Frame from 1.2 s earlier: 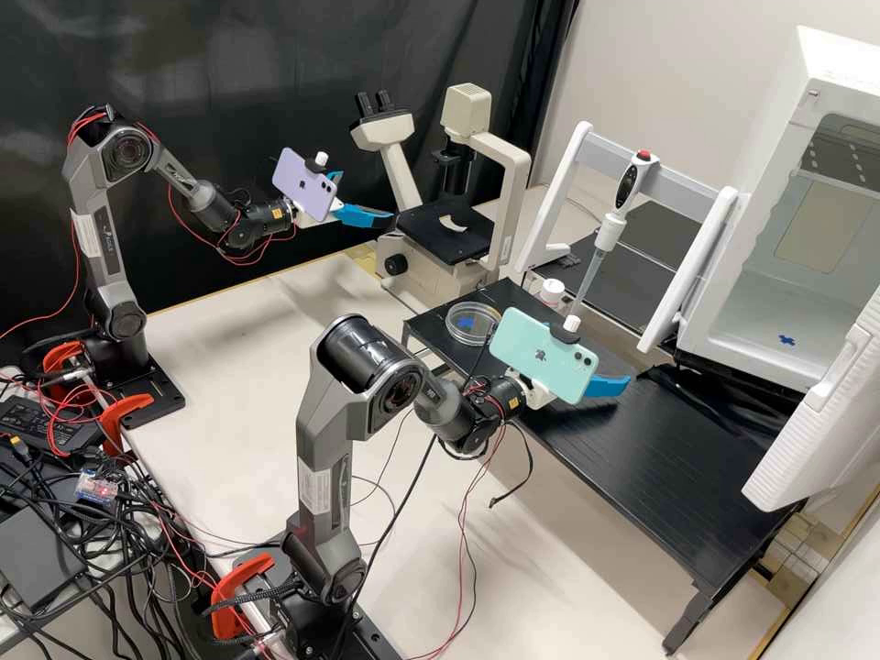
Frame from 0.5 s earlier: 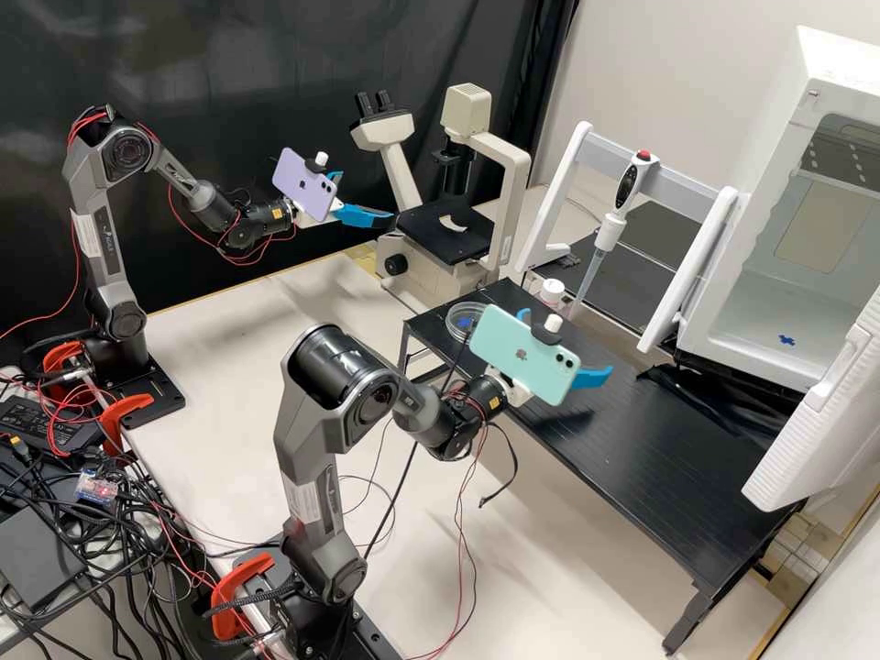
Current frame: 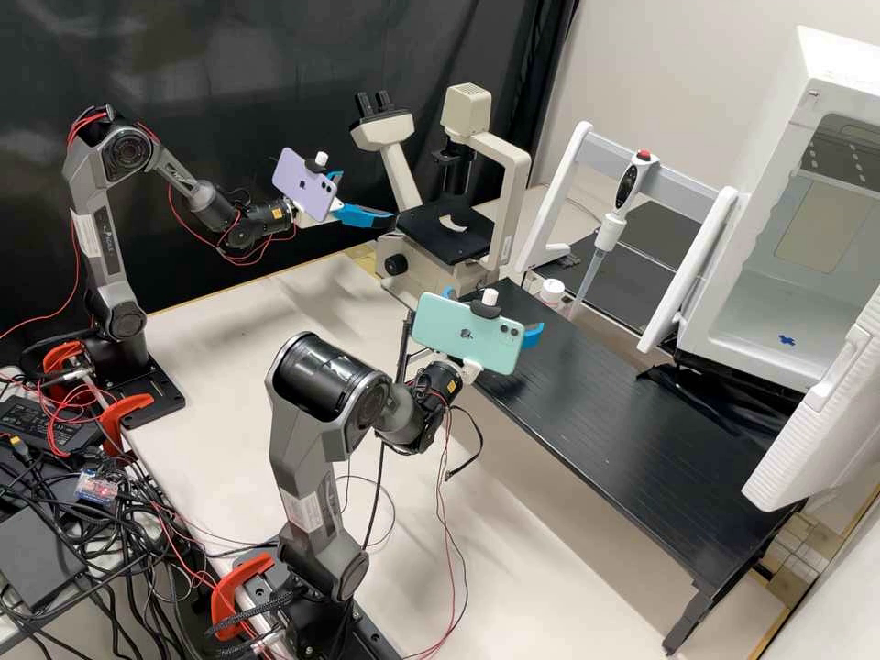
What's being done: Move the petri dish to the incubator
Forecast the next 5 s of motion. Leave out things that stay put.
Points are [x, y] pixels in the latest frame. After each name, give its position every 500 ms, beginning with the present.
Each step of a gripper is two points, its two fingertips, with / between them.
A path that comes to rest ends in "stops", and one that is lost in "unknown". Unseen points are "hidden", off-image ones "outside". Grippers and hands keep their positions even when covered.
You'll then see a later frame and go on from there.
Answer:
clear petri dish: hidden [473, 323] [473, 323] [473, 323] [474, 322] [493, 329] [590, 358] [682, 361] [733, 349] [783, 337] [792, 337]
robot's right gripper: [535, 330]/[456, 296] [515, 339]/[438, 310] [502, 335]/[452, 317] [501, 337]/[452, 319] [501, 337]/[452, 319] [508, 337]/[458, 320] [614, 378]/[565, 346] [720, 383]/[669, 344] [806, 374]/[755, 329] [824, 352]/[774, 311] [824, 357]/[774, 320]

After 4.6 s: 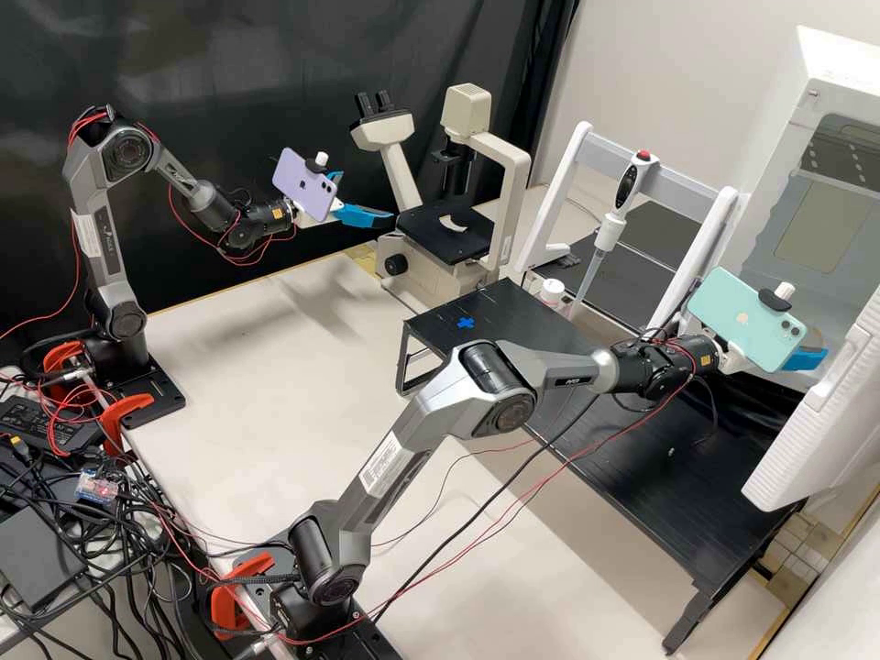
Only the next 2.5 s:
robot's right gripper: [822, 353]/[772, 313] [823, 356]/[773, 319] [831, 369]/[756, 313] [822, 380]/[747, 321] [769, 378]/[693, 314] [655, 361]/[577, 294]

